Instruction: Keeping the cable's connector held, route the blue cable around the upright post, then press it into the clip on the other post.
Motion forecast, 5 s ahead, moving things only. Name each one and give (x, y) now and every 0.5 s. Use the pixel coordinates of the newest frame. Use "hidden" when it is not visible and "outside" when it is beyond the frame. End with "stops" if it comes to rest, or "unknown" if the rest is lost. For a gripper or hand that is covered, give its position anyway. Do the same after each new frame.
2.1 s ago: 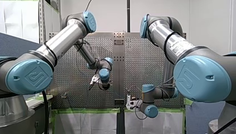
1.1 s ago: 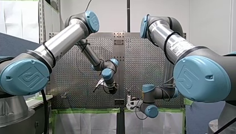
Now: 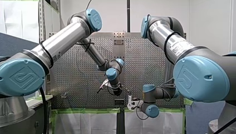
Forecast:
thin blue cable: (101, 92) (102, 92) (102, 92) (103, 93) (104, 93) (104, 92) (104, 92) (105, 91) (106, 90) stops
robot's left gripper: (120, 94) (125, 94) (126, 93) (125, 98) (126, 95) (126, 94) (125, 93) (123, 93) (122, 94) (124, 95) (123, 94)
robot's right gripper: (136, 102) (137, 102) (137, 102) (139, 102) (141, 100) (140, 97) (141, 96) (145, 94) (149, 92) stops

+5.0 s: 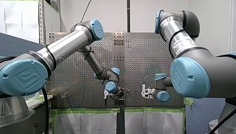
thin blue cable: (107, 91) (107, 91) (107, 92) (107, 92) (107, 92) (107, 92) (108, 93) (108, 94) (108, 95) (108, 96) (108, 97)

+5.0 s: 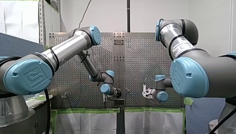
thin blue cable: (108, 97) (105, 109) (106, 110) (106, 112) (106, 113) (108, 113) (109, 113) stops
robot's left gripper: (121, 95) (121, 94) (117, 93) (119, 95) (119, 97) (122, 94) (125, 94) (125, 94) (125, 92) (129, 87) (129, 86)

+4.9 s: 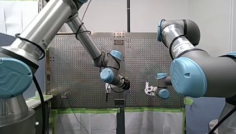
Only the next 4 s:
robot's left gripper: (130, 86) (121, 84) (111, 80) (109, 69) (109, 62) stops

